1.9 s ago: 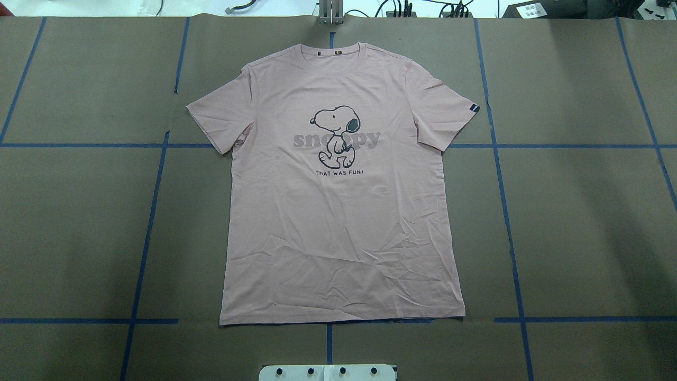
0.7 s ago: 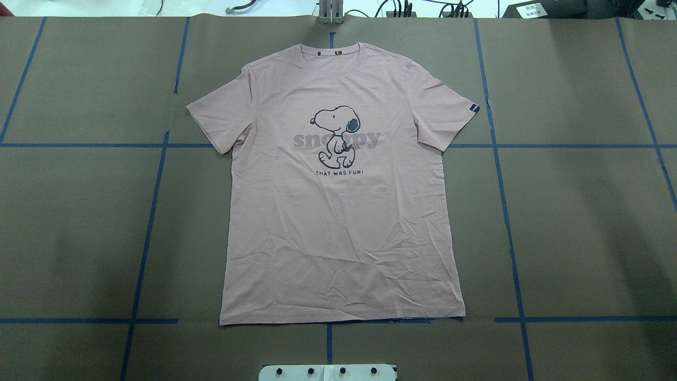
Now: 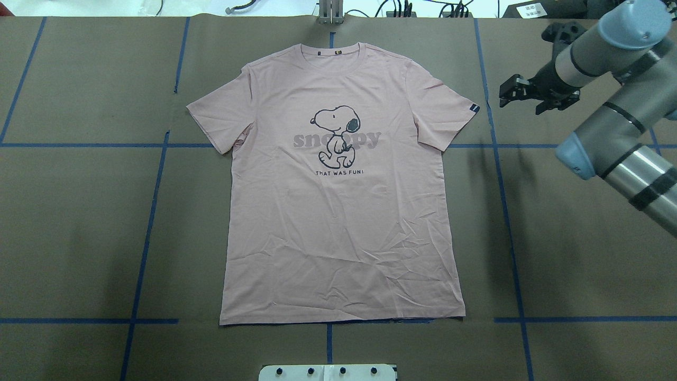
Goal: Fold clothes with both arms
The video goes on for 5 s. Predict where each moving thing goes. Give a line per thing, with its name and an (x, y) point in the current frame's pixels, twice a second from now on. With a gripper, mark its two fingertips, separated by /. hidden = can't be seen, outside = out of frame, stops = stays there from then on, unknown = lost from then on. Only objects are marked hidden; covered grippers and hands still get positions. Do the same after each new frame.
robot's left gripper: outside outside outside outside outside outside outside outside (74, 86)/(108, 89) (157, 105)/(189, 107) (173, 109)/(197, 111)
robot's right gripper: (499, 107)/(531, 114) (465, 97)/(494, 106) (463, 99)/(489, 107) (462, 107)/(481, 112) (467, 109)/(468, 110) (435, 101)/(436, 101) (399, 104)/(400, 104) (396, 91)/(411, 96) (400, 69)/(432, 81) (412, 78)/(445, 91) (424, 86)/(456, 98)

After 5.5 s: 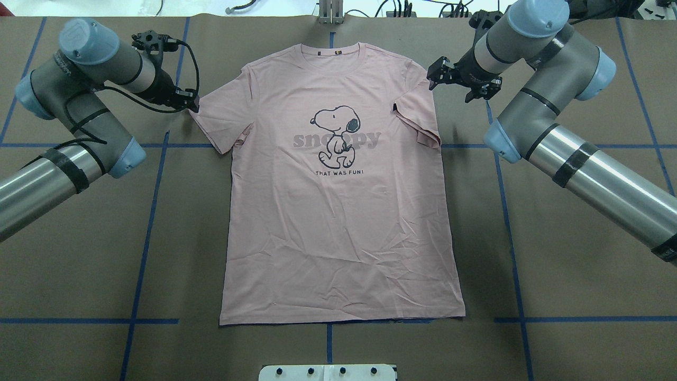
robot's left gripper: (182, 108)/(200, 110) (194, 106)/(201, 106) (234, 94)/(234, 94) (269, 94)/(270, 94) (274, 91)/(283, 91) (263, 119)/(291, 115) (233, 168)/(260, 164) (202, 182)/(229, 179) (195, 185)/(224, 181) stops
robot's right gripper: (428, 90)/(460, 101) (432, 94)/(464, 106) (434, 90)/(466, 102) (440, 91)/(472, 104) (442, 92)/(474, 105) (439, 110)/(471, 127) (411, 187)/(441, 208) (414, 261)/(443, 282) (431, 293)/(460, 315) (442, 305)/(468, 323) (451, 314)/(454, 315)

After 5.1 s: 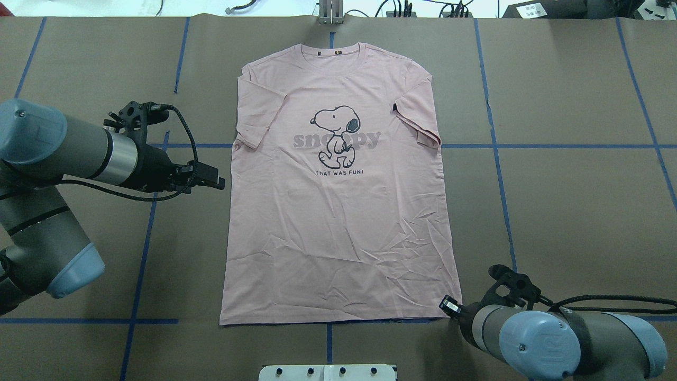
pink Snoopy T-shirt: (340, 189) (340, 189) (340, 189) (340, 189) (340, 189) (340, 189) (340, 189) (340, 193) (342, 212) (343, 190) (342, 158)
robot's left gripper: (194, 188)/(224, 184) (209, 228)/(243, 221) (212, 303)/(247, 293) (211, 337)/(243, 326) (212, 327)/(242, 316) (213, 325)/(240, 315) (227, 320)/(227, 320) (226, 322)/(226, 321) (211, 334)/(212, 334) (234, 278)/(235, 278) (233, 167)/(233, 167)
robot's right gripper: (451, 314)/(452, 314) (449, 309)/(450, 310) (450, 308)/(451, 308) (450, 307)/(451, 307) (451, 306)/(451, 306) (451, 306)/(452, 306) (452, 306)/(453, 306) (459, 316)/(460, 317) (467, 341)/(468, 341) (470, 274)/(471, 275) (453, 170)/(453, 170)

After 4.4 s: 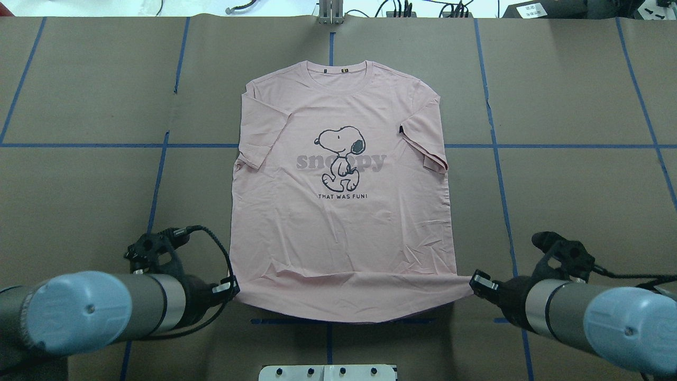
pink Snoopy T-shirt: (343, 196) (342, 163) (342, 146) (342, 137) stops
robot's left gripper: (227, 298)/(227, 298) (236, 186)/(237, 186) (234, 117)/(234, 117) (239, 91)/(240, 91) (240, 90)/(240, 90) (239, 91)/(240, 91) (237, 84)/(245, 81) (217, 87)/(245, 75) (215, 91)/(245, 76) stops
robot's right gripper: (473, 293)/(473, 294) (453, 188)/(453, 188) (454, 121)/(454, 121) (444, 101)/(444, 101) (442, 97)/(442, 97) (440, 92)/(441, 93) (427, 83)/(441, 88) (434, 97)/(467, 113) (432, 157)/(462, 179) (431, 176)/(456, 195) (439, 183)/(453, 194)

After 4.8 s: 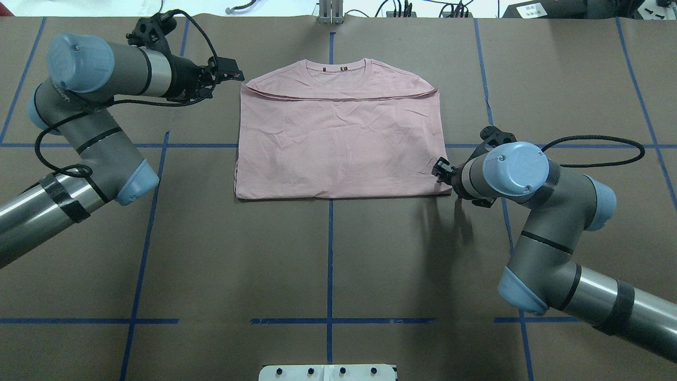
pink Snoopy T-shirt: (342, 133) (342, 133) (352, 148) (365, 173) (382, 223) (389, 247) (388, 255) stops
robot's left gripper: (213, 93)/(243, 77) (213, 93)/(243, 77) (217, 91)/(245, 74) (221, 89)/(250, 70) (229, 111)/(258, 91) (232, 168)/(264, 149) (242, 220)/(278, 201) (245, 244)/(279, 227) (253, 247)/(281, 234) (254, 241)/(276, 231) (254, 238)/(268, 232)
robot's right gripper: (436, 180)/(455, 194) (441, 186)/(451, 193) (452, 207)/(452, 207) (451, 264)/(451, 264) (440, 361)/(440, 361) (433, 364)/(450, 375) (454, 217)/(489, 253) (485, 169)/(521, 200) stops

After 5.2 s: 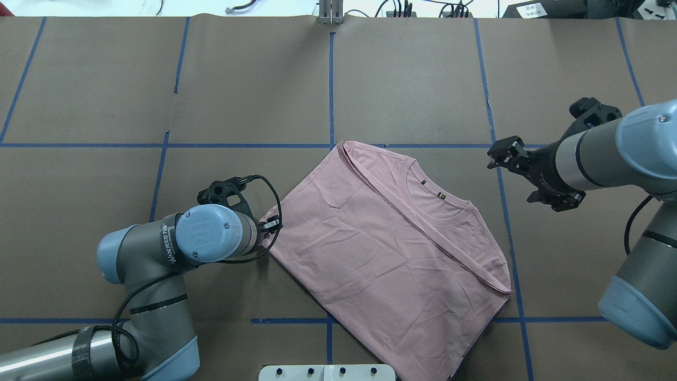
pink Snoopy T-shirt: (388, 255) (388, 255) (388, 255) (388, 255) (388, 255) (388, 255) (381, 250) (346, 221) (310, 180) stops
robot's left gripper: (251, 233)/(262, 229) (242, 200)/(242, 200) (249, 206)/(252, 205) (247, 227)/(265, 220) (248, 234)/(264, 229) (256, 233)/(259, 232) (251, 223)/(251, 223) (237, 146)/(238, 146) (237, 76)/(238, 76) (202, 89)/(222, 84) (186, 104)/(209, 99)
robot's right gripper: (487, 166)/(522, 196) (486, 167)/(522, 197) (486, 167)/(522, 198) (486, 167)/(521, 198) (486, 168)/(522, 198) (485, 168)/(521, 198) (484, 170)/(520, 200) (481, 167)/(517, 197) (472, 162)/(507, 192) (410, 162)/(445, 190) (347, 210)/(385, 228)

